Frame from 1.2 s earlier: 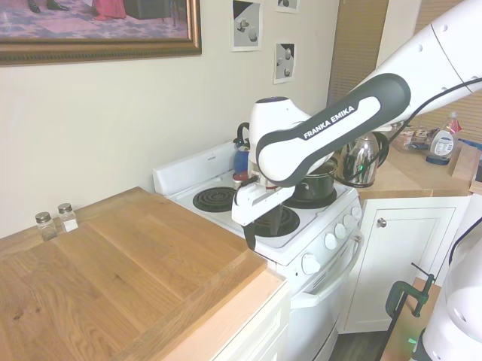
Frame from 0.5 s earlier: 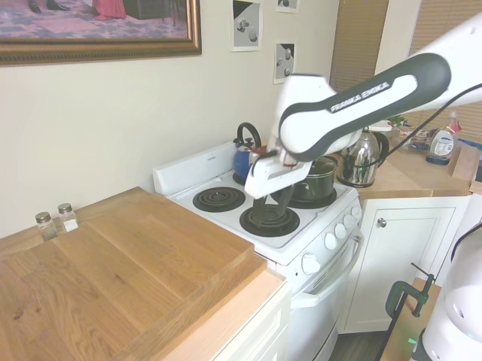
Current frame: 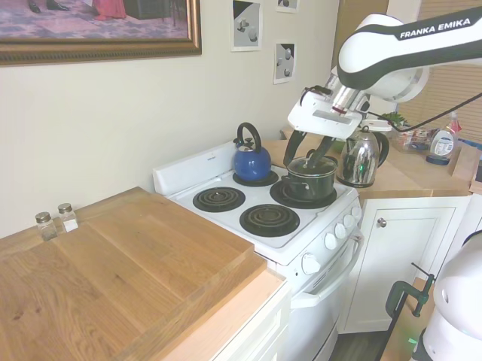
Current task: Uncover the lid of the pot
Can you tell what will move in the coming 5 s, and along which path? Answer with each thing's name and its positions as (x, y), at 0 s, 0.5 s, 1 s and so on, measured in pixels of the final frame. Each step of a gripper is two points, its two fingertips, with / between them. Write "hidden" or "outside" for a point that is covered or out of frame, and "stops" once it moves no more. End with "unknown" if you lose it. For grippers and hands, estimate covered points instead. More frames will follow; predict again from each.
glass pot lid: (312, 165) (312, 165) (312, 165) (312, 165) (312, 165) (309, 163) (312, 158) (316, 152) (313, 151) (271, 181) (230, 211)
robot gripper: (285, 165)/(309, 168) (290, 155)/(314, 160) (295, 144)/(319, 153) (297, 146)/(318, 153) (300, 150)/(316, 155) (305, 155)/(311, 156) (310, 150)/(315, 150) (314, 143)/(319, 144) (313, 142)/(316, 143) (268, 172)/(273, 172) (223, 202)/(229, 200)

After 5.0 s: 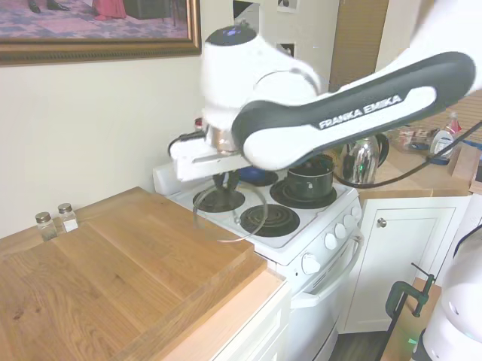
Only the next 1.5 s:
glass pot lid: (230, 211) (188, 234) (178, 246) (172, 254)
robot gripper: (223, 202)/(229, 200) (180, 223)/(187, 221) (171, 235)/(178, 232) (167, 241)/(174, 239)

